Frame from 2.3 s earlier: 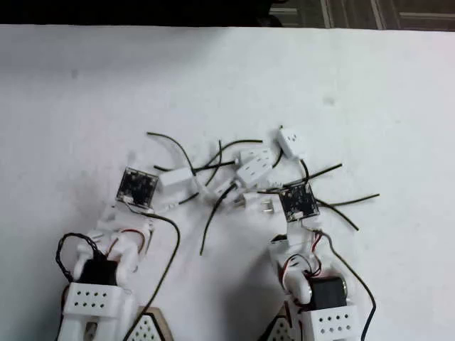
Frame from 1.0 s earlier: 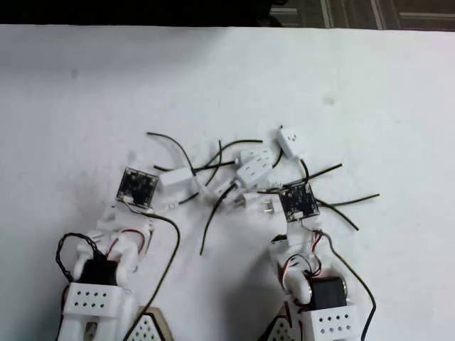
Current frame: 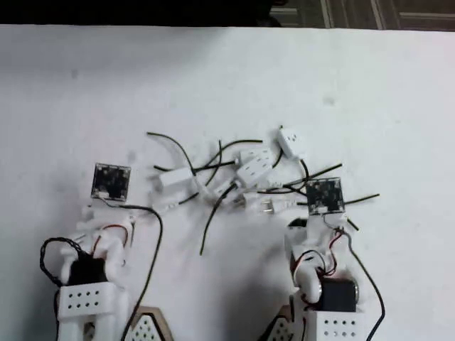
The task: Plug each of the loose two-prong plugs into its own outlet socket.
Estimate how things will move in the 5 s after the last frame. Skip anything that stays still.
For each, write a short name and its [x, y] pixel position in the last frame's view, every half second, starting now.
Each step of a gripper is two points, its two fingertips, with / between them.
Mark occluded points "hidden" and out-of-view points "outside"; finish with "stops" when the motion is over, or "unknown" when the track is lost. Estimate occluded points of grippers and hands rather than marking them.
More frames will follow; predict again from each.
white two-prong plug with black cord: [267, 185] [267, 185] [267, 185] [267, 185] [267, 185] [266, 186] [265, 187] [264, 187] [264, 188] [262, 188] [258, 189]
right gripper: [307, 218]/[299, 218] [303, 208]/[290, 206] [297, 198]/[278, 200] [296, 199]/[277, 201] [296, 197]/[280, 203] [297, 195]/[283, 204] [297, 194]/[285, 204] [295, 192]/[286, 206] [293, 191]/[287, 208] [290, 190]/[288, 207] [288, 190]/[288, 203]

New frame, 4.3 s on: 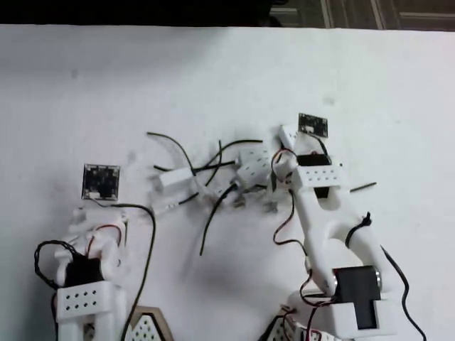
white two-prong plug with black cord: [283, 205] [282, 201] [282, 197] [302, 199] [323, 200] [333, 203] [336, 205] [294, 220] [277, 225] [269, 232] [269, 235]
right gripper: [291, 190]/[288, 209] [289, 190]/[288, 205] [287, 190]/[289, 201] [308, 192]/[304, 199] [329, 193]/[320, 196] [339, 195]/[328, 197] [342, 197]/[331, 199] [299, 211]/[288, 215] [281, 217]/[271, 222] [273, 223]/[263, 229] [273, 226]/[263, 231]

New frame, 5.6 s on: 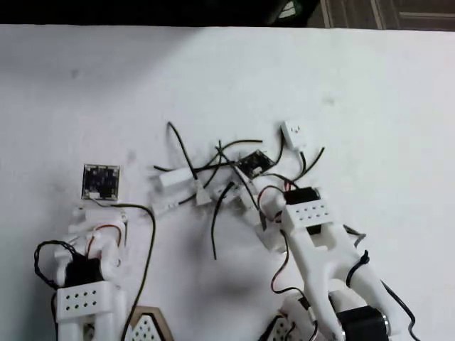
white two-prong plug with black cord: [269, 236] [267, 235] [266, 237] [273, 222] [276, 204] [284, 193] [304, 182] [313, 178] stops
white outlet socket with black cord: [249, 166] [249, 166] [249, 166] [249, 166] [249, 166] [249, 166] [249, 166] [251, 165] [260, 161] [261, 158] [263, 156]
left gripper: [101, 203]/[109, 205] [101, 203]/[109, 205] [101, 203]/[109, 205] [112, 202]/[120, 204] [123, 188]/[131, 192] [141, 157]/[151, 166] [180, 144]/[195, 159] [223, 152]/[239, 168] [241, 148]/[256, 164] [249, 152]/[263, 171] [253, 150]/[265, 170]
right gripper: [273, 226]/[262, 232] [271, 226]/[261, 232] [271, 228]/[261, 234] [277, 215]/[265, 220] [281, 200]/[268, 202] [291, 188]/[278, 187] [313, 179]/[298, 175] [322, 176]/[308, 171] stops

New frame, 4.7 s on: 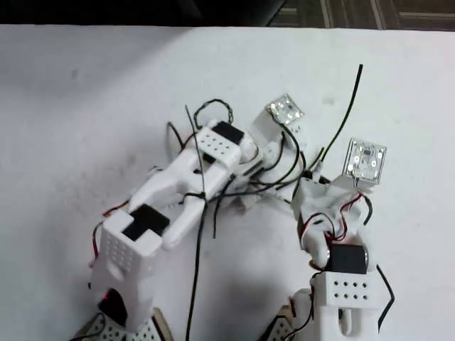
white two-prong plug with black cord: [314, 178] [314, 178] [314, 179] [314, 180] [313, 179] [308, 173] [249, 184] [207, 224] [201, 227] [204, 227] [209, 224]
white outlet socket with black cord: [259, 158] [265, 156] [246, 183] [227, 210] [211, 233] [211, 235] [212, 234] [212, 234] hidden hidden [212, 234]
left gripper: [250, 152]/[262, 171] [255, 148]/[267, 168] [235, 176]/[250, 198] [215, 203]/[232, 227] [191, 217]/[212, 243] [151, 182]/[182, 205] [126, 172]/[169, 180] [128, 169]/[169, 177] [144, 171]/[183, 183] [160, 188]/[197, 207] [148, 186]/[187, 203]
right gripper: [323, 176]/[309, 171] [323, 176]/[309, 171] [322, 177]/[308, 172] [322, 178]/[308, 173] [321, 177]/[306, 172] [316, 165]/[301, 161] [257, 170]/[240, 175] [209, 211]/[195, 220] [201, 212]/[188, 221] [205, 215]/[193, 224] [211, 212]/[198, 220]

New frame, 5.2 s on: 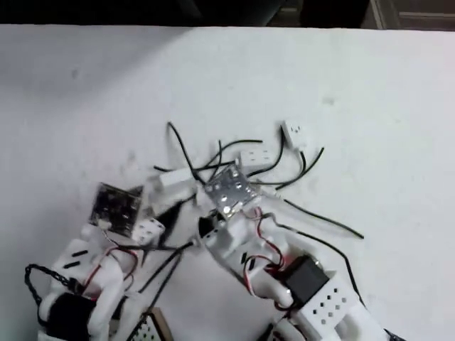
white two-prong plug with black cord: [211, 223] [220, 224] [230, 226] [228, 226] [225, 228] [230, 229] [232, 232] [240, 232] [240, 240] [230, 244] [220, 253]
white outlet socket with black cord: [212, 234] [211, 235] [210, 235] [210, 235] [208, 237] [213, 239] [216, 241] [220, 237] [223, 247] [211, 259] [211, 259]
left gripper: [143, 185]/[183, 201] [133, 186]/[173, 197] [122, 186]/[164, 193] [122, 186]/[164, 193] [123, 186]/[165, 193] [123, 186]/[165, 193] [123, 186]/[165, 193] [119, 185]/[162, 193] [111, 182]/[154, 187] stops
right gripper: [213, 211]/[200, 218] [223, 211]/[209, 217] [233, 212]/[218, 216] [232, 211]/[217, 215] [228, 213]/[214, 217] [233, 217]/[220, 221] [236, 221]/[223, 225] [244, 220]/[231, 224] [244, 232]/[232, 236] [235, 235]/[223, 239] [221, 244]/[210, 247]

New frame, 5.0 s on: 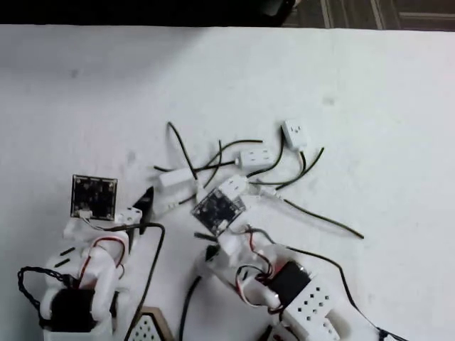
white two-prong plug with black cord: [220, 253] [223, 248] [221, 251] [219, 254] [217, 255] [220, 262] [220, 262] [225, 193] [231, 125] [234, 72] [232, 82]
white outlet socket with black cord: [211, 259] [211, 259] [210, 260] [210, 262] [210, 262] [214, 268] [214, 268] [216, 199] [218, 130] [220, 80] [226, 98]
left gripper: [110, 182]/[153, 186] [110, 182]/[153, 186] [110, 182]/[153, 186] [110, 182]/[153, 186] [110, 182]/[153, 186] [110, 182]/[153, 186] [110, 182]/[153, 186] [104, 181]/[148, 184] [99, 181]/[143, 182] stops
right gripper: [221, 244]/[210, 247] [225, 236]/[215, 238] [223, 239]/[212, 242] [220, 242]/[209, 245] [218, 243]/[207, 246] [222, 251]/[210, 256] [222, 251]/[210, 255] [228, 184]/[216, 187] [235, 117]/[222, 118] [240, 66]/[227, 66] [240, 77]/[226, 79]

